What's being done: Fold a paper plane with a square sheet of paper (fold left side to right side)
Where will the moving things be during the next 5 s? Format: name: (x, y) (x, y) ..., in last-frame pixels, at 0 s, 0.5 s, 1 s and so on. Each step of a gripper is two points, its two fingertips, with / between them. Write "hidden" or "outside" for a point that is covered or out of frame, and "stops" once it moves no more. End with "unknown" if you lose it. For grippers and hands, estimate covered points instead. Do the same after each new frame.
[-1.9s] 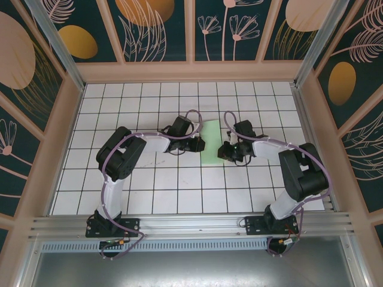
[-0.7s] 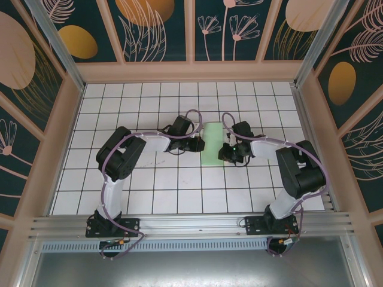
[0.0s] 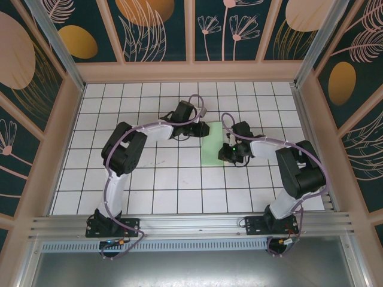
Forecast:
robot's left gripper: (208, 131)/(209, 131) (208, 135)/(210, 135) (208, 135)/(209, 135) (208, 135)/(209, 135) (208, 135)/(209, 135) (207, 134)/(209, 134) (206, 128)/(209, 128) (201, 136)/(205, 136) (205, 138)/(209, 138) stops
robot's right gripper: (220, 158)/(222, 159) (220, 158)/(222, 159) (220, 152)/(223, 152) (218, 158)/(221, 158) (218, 161)/(221, 162) (218, 162)/(221, 163) (218, 162)/(221, 163) (219, 147)/(224, 149) (220, 141)/(226, 144) (213, 137)/(218, 140) (217, 143)/(217, 143)

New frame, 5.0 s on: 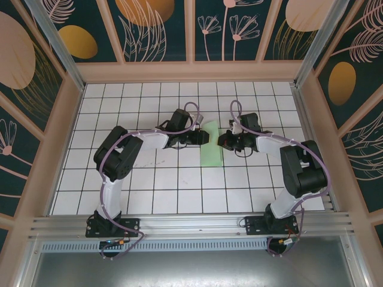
robot's left gripper: (205, 139)/(209, 139) (204, 137)/(209, 137) (203, 138)/(208, 138) (205, 137)/(209, 137) (203, 140)/(208, 140) (202, 141)/(207, 141) (202, 141)/(207, 141) (202, 141)/(207, 141) (202, 136)/(208, 136) (207, 146)/(211, 147) (203, 149)/(208, 150)
robot's right gripper: (217, 143)/(217, 143) (218, 149)/(218, 149) (218, 152)/(219, 152) (217, 152)/(218, 153) (217, 152)/(217, 153) (217, 149)/(221, 150) (214, 154)/(218, 155) (212, 165)/(216, 166) stops

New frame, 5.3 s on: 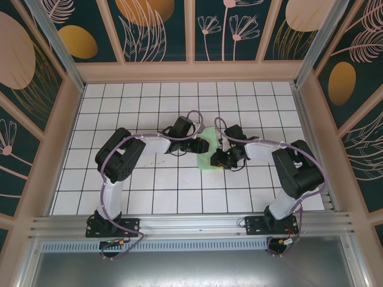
robot's left gripper: (203, 147)/(208, 148) (196, 134)/(202, 134) (193, 126)/(198, 126) (202, 141)/(206, 141) (204, 154)/(208, 154) (202, 155)/(207, 156) (193, 148)/(199, 149) (202, 159)/(207, 160) stops
robot's right gripper: (212, 165)/(216, 166) (212, 165)/(216, 166) (212, 165)/(216, 166) (212, 165)/(216, 166) (212, 165)/(216, 166) (212, 165)/(216, 166) (212, 165)/(216, 166) (212, 165)/(216, 166) (212, 165)/(216, 166) (216, 151)/(220, 152) (206, 142)/(210, 143)

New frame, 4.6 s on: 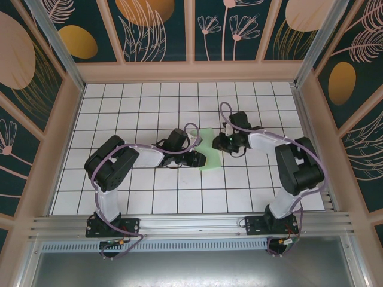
robot's left gripper: (202, 162)/(206, 163) (201, 162)/(205, 163) (202, 159)/(207, 160) (203, 163)/(208, 164) (202, 173)/(206, 175) (188, 152)/(193, 153) (199, 137)/(204, 137) stops
robot's right gripper: (214, 147)/(218, 148) (206, 142)/(210, 143) (206, 142)/(210, 143) (206, 142)/(210, 143) (206, 142)/(210, 144) (213, 147)/(218, 149) (221, 137)/(231, 140) (221, 151)/(231, 156) (218, 160)/(227, 165) (215, 147)/(224, 152) (213, 147)/(220, 150)

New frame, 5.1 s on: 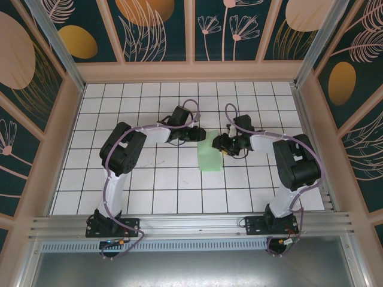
robot's left gripper: (200, 137)/(205, 137) (200, 137)/(205, 137) (200, 137)/(205, 137) (200, 137)/(205, 137) (200, 137)/(205, 137) (200, 137)/(205, 137) (195, 129)/(203, 130) (204, 142)/(215, 150) (208, 164)/(222, 178) (204, 160)/(218, 171) (208, 163)/(212, 167)
robot's right gripper: (213, 146)/(220, 150) (214, 146)/(220, 150) (215, 148)/(222, 152) (212, 139)/(220, 143) (211, 141)/(218, 144) (212, 145)/(218, 147) (213, 144)/(215, 145) (212, 139)/(214, 140) stops

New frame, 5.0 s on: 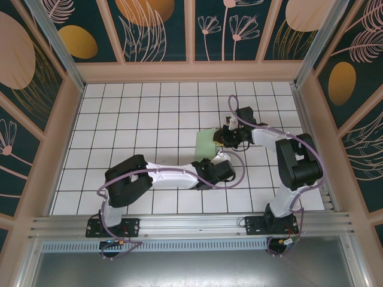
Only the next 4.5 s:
robot's left gripper: (208, 163)/(212, 167) (213, 162)/(214, 162) (212, 160)/(212, 160) (204, 150)/(204, 150) (203, 151)/(203, 151) (200, 151)/(201, 151) stops
robot's right gripper: (213, 140)/(215, 141) (215, 131)/(221, 135) (225, 142)/(232, 146) (219, 160)/(220, 161) (216, 161)/(217, 162) (216, 163)/(216, 163) (216, 163)/(216, 163) (215, 163)/(216, 163) (215, 162)/(216, 163) (220, 148)/(220, 148)

